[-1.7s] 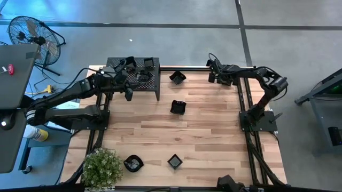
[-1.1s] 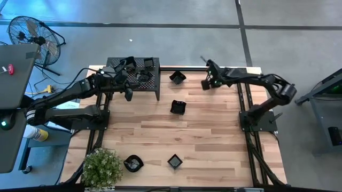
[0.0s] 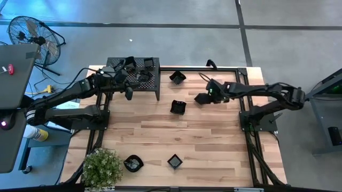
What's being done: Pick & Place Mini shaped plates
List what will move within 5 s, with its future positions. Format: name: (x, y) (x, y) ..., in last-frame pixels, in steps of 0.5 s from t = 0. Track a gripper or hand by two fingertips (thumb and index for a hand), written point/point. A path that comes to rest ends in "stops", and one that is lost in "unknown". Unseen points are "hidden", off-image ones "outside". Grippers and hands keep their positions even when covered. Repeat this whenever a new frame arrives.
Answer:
small black square plate: (201, 99) (200, 98) (199, 98) (197, 98) (196, 98) (193, 93) (188, 84) (183, 77) (179, 71) (174, 65) (162, 59)
robot's left gripper: (140, 85)/(140, 85) (140, 84)/(140, 84) (139, 84)/(139, 84) (139, 84)/(139, 84) (140, 84)/(140, 84) (144, 85)/(144, 85) (148, 87)/(148, 87) (158, 78)/(160, 80) (169, 67)/(171, 69) (172, 67)/(172, 67) (167, 61)/(167, 61)
robot's right gripper: (205, 101)/(209, 101) (205, 102)/(207, 103) (203, 100)/(205, 101) (202, 99)/(202, 99) (201, 99)/(202, 100) (200, 100)/(201, 100) (198, 93)/(198, 93) (185, 70)/(185, 70) (183, 64)/(183, 64) stops

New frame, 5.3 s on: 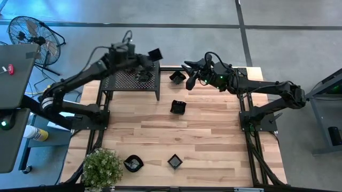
small black square plate: (155, 55) (152, 57) (149, 59) (147, 60) stops
robot's left gripper: (151, 56)/(151, 56) (140, 59)/(140, 59) (143, 60)/(143, 60) (143, 60)/(143, 60) (143, 61)/(144, 60) (143, 59)/(143, 59) (141, 60)/(141, 60) (142, 61)/(142, 61) (145, 60)/(145, 60) (151, 59)/(151, 59) (154, 61)/(154, 61)

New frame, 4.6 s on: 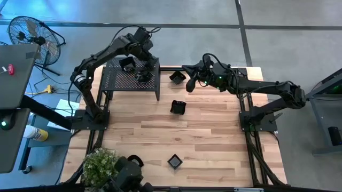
robot's left gripper: (152, 59)/(152, 59) (154, 61)/(154, 61) (141, 56)/(141, 56) (142, 62)/(142, 62) (143, 63)/(143, 63) (145, 59)/(147, 60) (156, 70)/(156, 70) (147, 105)/(147, 105) (143, 117)/(143, 117) (141, 119)/(141, 119) (140, 117)/(140, 117)
robot's right gripper: (182, 67)/(182, 66) (182, 66)/(182, 66) (182, 66)/(182, 66) (182, 67)/(182, 66) (182, 67)/(182, 66) (183, 67)/(183, 67) (185, 77)/(185, 77) (185, 80)/(185, 80) (189, 93)/(189, 92) (184, 103)/(186, 100) (183, 104)/(183, 104)

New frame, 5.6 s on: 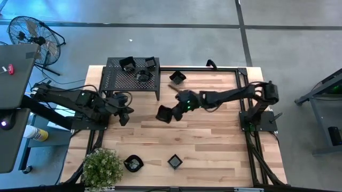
black flared square dish: (165, 114) (146, 119) (146, 119) (146, 118) (146, 118) (146, 118) (146, 108) (138, 75) (134, 57) (129, 59) (127, 62)
human hand: outside outside outside (322, 163)/(317, 169) (292, 117)/(289, 122) (277, 60)/(274, 67) (286, 15)/(285, 20) outside outside outside outside
robot's left gripper: (134, 111)/(134, 111) (133, 111)/(133, 111) (133, 109)/(133, 109) (137, 116)/(137, 116) (138, 120)/(141, 119) (140, 119)/(140, 119) (140, 111)/(140, 111) (130, 73)/(130, 73) (128, 52)/(128, 52) (122, 55)/(122, 55) (122, 56)/(122, 56)
robot's right gripper: (172, 108)/(172, 108) (154, 114)/(154, 114) (159, 109)/(160, 107) (171, 107)/(171, 106) (182, 93)/(182, 93) stops

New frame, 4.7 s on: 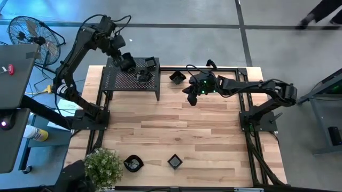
robot's left gripper: (121, 56)/(121, 56) (122, 56)/(123, 57) (127, 57)/(127, 58) (149, 92)/(149, 92) (143, 127)/(143, 127) (139, 146)/(139, 146) (139, 154)/(139, 158) (136, 156)/(135, 160) (134, 158)/(134, 158) (133, 156)/(133, 156) (134, 154)/(133, 157)
robot's right gripper: (182, 91)/(182, 91) (182, 91)/(182, 91) (183, 92)/(183, 91) (185, 89)/(185, 89) (187, 96)/(187, 96) stops

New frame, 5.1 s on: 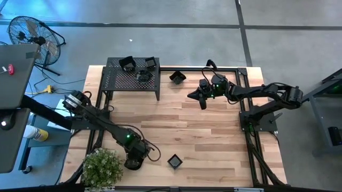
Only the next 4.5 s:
black teardrop dish: (133, 162) (132, 162) (138, 126) (144, 83) (143, 74) stops
robot's left gripper: (134, 153)/(134, 157) (133, 156)/(133, 156) (136, 133)/(136, 133) (140, 77)/(140, 77) (140, 66)/(140, 66) (139, 68)/(139, 68) (140, 67)/(140, 69) (152, 73)/(152, 74) (155, 86)/(155, 86) (149, 87)/(149, 87)
robot's right gripper: (187, 96)/(187, 96) (187, 96)/(187, 96) (187, 96)/(187, 96) (187, 96)/(187, 96) (187, 96)/(187, 96) (187, 96)/(187, 96) (187, 95)/(187, 95) (188, 83)/(188, 83) (186, 73)/(187, 73) (184, 78)/(185, 76)

